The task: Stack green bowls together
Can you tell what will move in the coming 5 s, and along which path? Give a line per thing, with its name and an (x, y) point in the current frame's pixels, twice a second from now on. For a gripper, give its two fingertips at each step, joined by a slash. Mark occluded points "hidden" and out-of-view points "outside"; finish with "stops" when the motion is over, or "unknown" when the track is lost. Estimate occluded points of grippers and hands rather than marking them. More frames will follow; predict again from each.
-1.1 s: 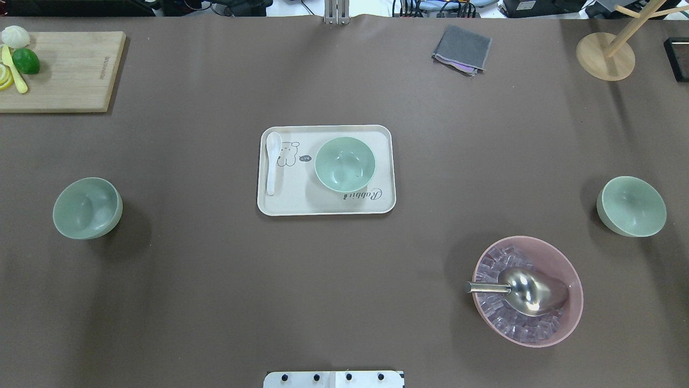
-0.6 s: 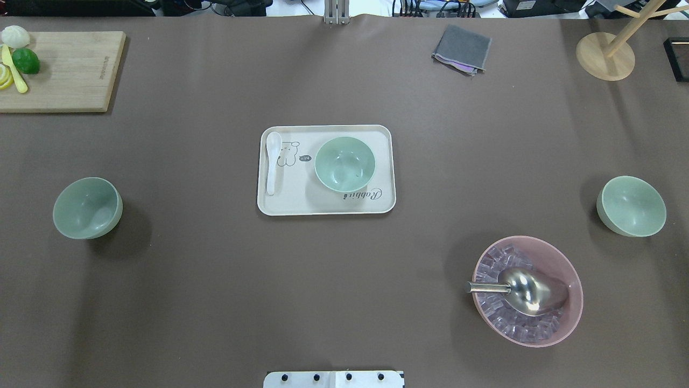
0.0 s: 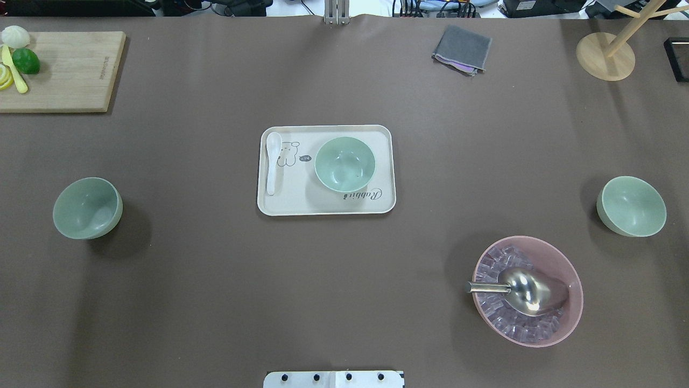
green bowl: (631, 206) (631, 206) (631, 206) (631, 206) (631, 206) (631, 206) (628, 203) (604, 183) (545, 138) (479, 127) (413, 119)
green bowl: (87, 208) (87, 208) (87, 208) (87, 208) (87, 208) (87, 208) (87, 208) (87, 208) (87, 208) (97, 208) (107, 207)
robot's left gripper: outside outside outside outside outside outside outside outside outside/(7, 176) (42, 200)/(77, 197) (76, 209)/(86, 208)
robot's right gripper: outside outside outside outside (661, 196)/outside (645, 200)/(677, 200) (644, 199)/(661, 199) (630, 183)/(632, 183) (572, 141)/(573, 142) (489, 127)/(491, 128) (444, 127)/(446, 128)

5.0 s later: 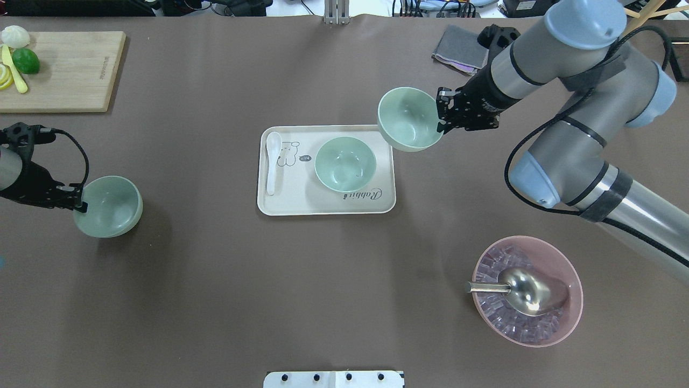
green bowl: (410, 119) (370, 138) (350, 148) (344, 153) (347, 162) stops
green bowl: (108, 207) (163, 174) (203, 145) (238, 133) (285, 130) (341, 145) (350, 155) stops
robot's left gripper: (79, 209)/(87, 208) (139, 179)/(141, 179) (181, 152)/(183, 151) (200, 142)/(201, 142) (256, 144)/(258, 143) (312, 157)/(314, 157) (323, 155)/(325, 155) (252, 143)/(288, 134) (103, 122)/(146, 127) outside outside
robot's right gripper: (442, 128)/(444, 128) (398, 148)/(400, 148) (378, 158)/(380, 158) (369, 159)/(374, 161) (399, 125)/(435, 141) (466, 105)/(503, 120) (474, 104)/(510, 119) (494, 102)/(531, 115) (586, 110)/(623, 113) (684, 115)/outside outside

